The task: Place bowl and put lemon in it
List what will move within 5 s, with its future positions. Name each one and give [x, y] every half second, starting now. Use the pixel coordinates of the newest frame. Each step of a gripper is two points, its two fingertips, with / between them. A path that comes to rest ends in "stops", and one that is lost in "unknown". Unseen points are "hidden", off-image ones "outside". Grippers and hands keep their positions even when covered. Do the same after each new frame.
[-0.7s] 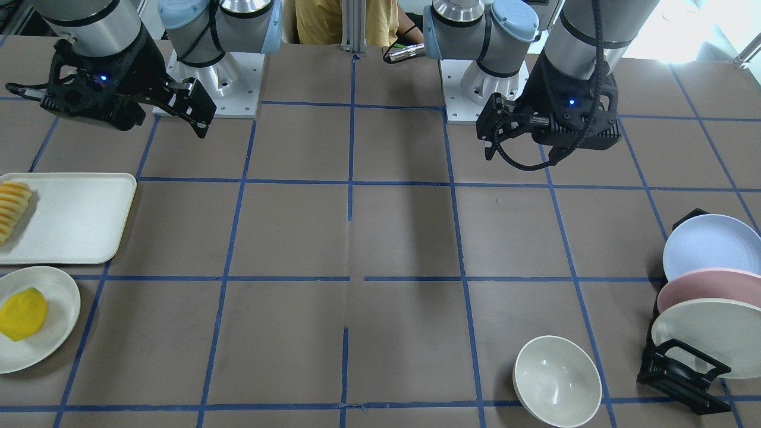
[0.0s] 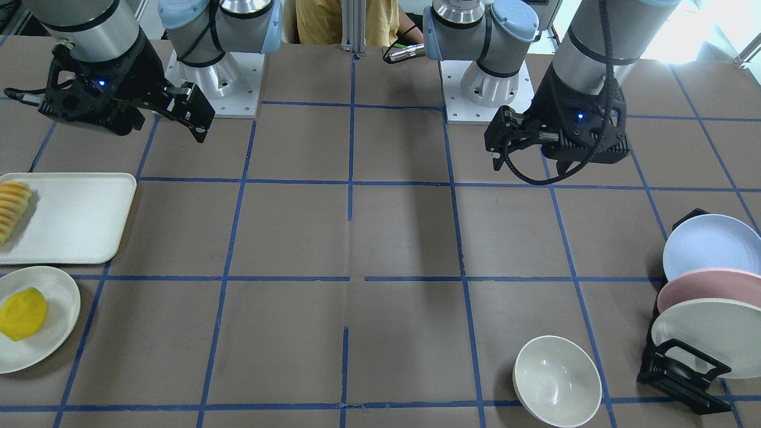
white bowl: [556, 380] [556, 380] [556, 380] [556, 380] [556, 380] [520, 356] [479, 329] [437, 305] [392, 286] [348, 267] [347, 266]
yellow lemon: [23, 314] [23, 314] [23, 314] [23, 314] [23, 314] [20, 310] [17, 305] [36, 292] [85, 270] [134, 247] [203, 249]
robot's left gripper: [556, 172]/[498, 168] [598, 246]/[545, 245] [617, 326]/[569, 327] [613, 363]/[568, 364] [595, 373]/[565, 373] [581, 371]/[581, 371] [537, 343]/[537, 343] [428, 291]/[428, 291] [384, 271]/[384, 271] [384, 270]/[381, 270] [440, 267]/[397, 262]
robot's right gripper: [202, 139]/[145, 127] [169, 181]/[112, 167] [90, 240]/[32, 234] [43, 286]/outside [33, 308]/outside [39, 321]/outside [39, 311]/[4, 312] [24, 288]/outside [77, 263]/[37, 261] [153, 250]/[114, 246] [230, 242]/[192, 237]

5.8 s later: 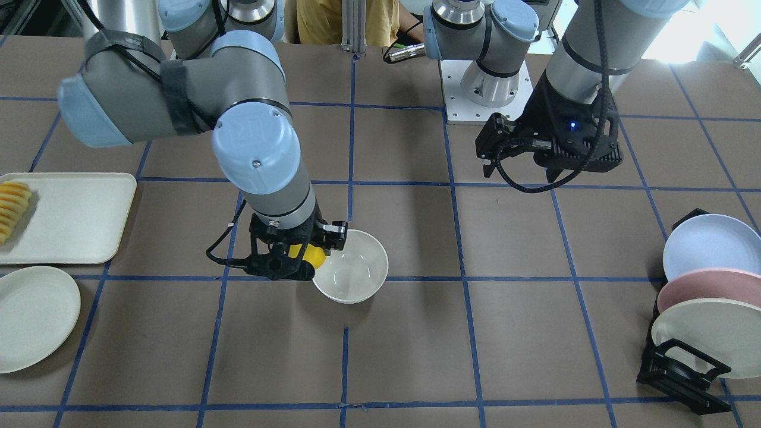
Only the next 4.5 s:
yellow lemon: [308, 254] [320, 260] [332, 265] [345, 271] [348, 270] stops
robot's left gripper: [544, 180]/[487, 175] [539, 172]/[483, 167] [540, 170]/[484, 165] [541, 170]/[484, 164] [541, 170]/[484, 164] [548, 169]/[491, 164] stops
robot's right gripper: [323, 250]/[290, 246] [351, 260]/[320, 258] [359, 266]/[329, 264] [360, 267]/[332, 265] [360, 267]/[332, 266] [370, 266]/[333, 265] [365, 257]/[319, 255] [276, 232]/[221, 225] [208, 177]/[150, 169] [205, 156]/[146, 148]

